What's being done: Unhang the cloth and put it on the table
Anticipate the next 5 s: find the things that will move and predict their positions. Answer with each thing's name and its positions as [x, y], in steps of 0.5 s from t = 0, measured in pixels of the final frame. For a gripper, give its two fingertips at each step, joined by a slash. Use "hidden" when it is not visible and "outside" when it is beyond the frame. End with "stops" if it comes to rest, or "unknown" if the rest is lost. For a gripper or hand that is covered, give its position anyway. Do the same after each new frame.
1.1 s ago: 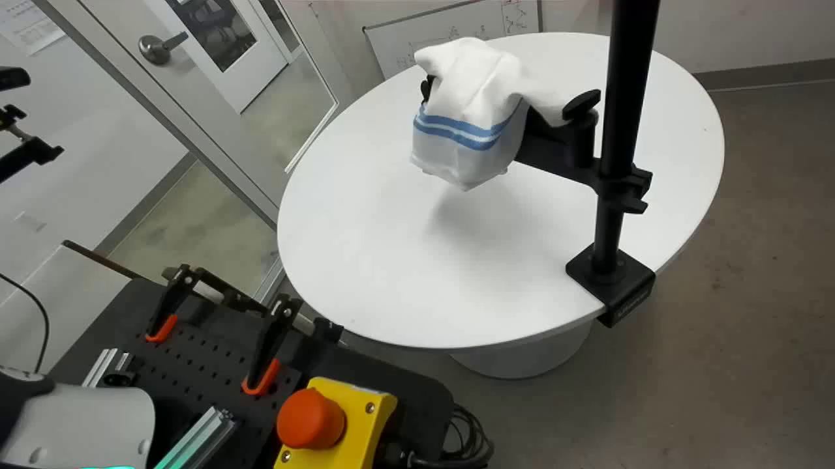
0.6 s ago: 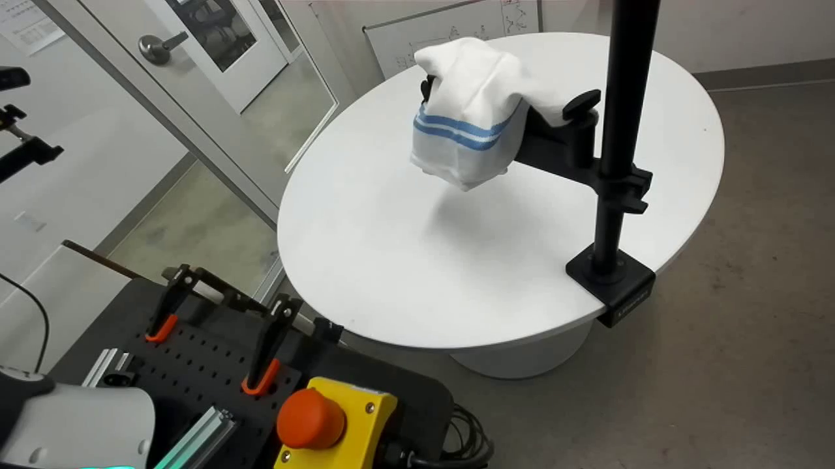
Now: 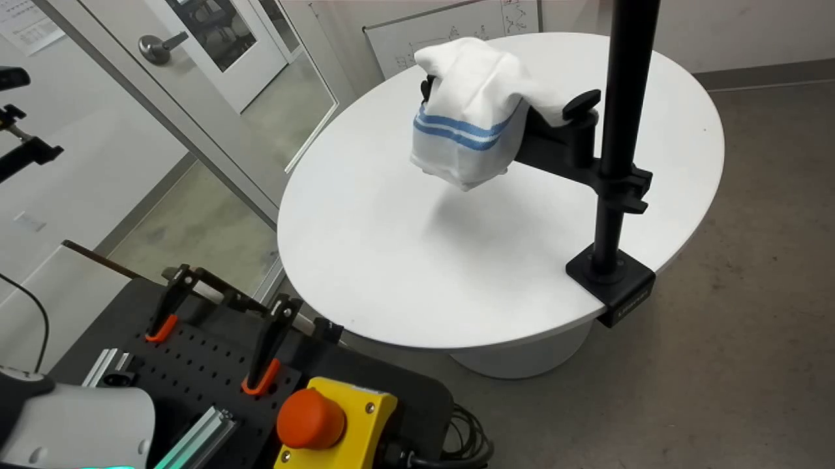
gripper: outside outside outside outside outside outside [377, 9]/[341, 11] [412, 23]/[373, 27] [439, 40]/[399, 43] [451, 31]/[410, 37] [457, 49]/[422, 54]

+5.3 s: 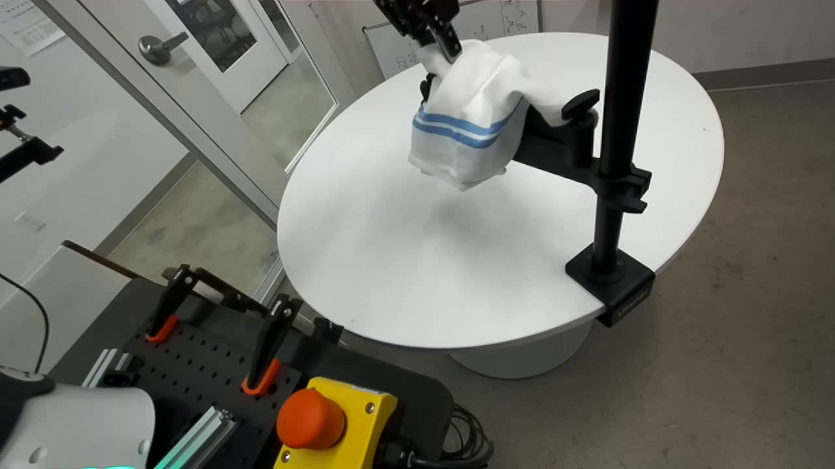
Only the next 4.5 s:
white cloth with blue stripes: [474, 112] [475, 104] [440, 68] [368, 35] [350, 84] [332, 134] [332, 172] [362, 195] [379, 231] [377, 233]
gripper: [457, 58]/[438, 60] [452, 55]/[449, 55] outside outside outside [238, 46]/[236, 47] [285, 105]/[283, 106] [320, 126]/[318, 127] [337, 137]/[324, 142] [319, 106]/[292, 112]

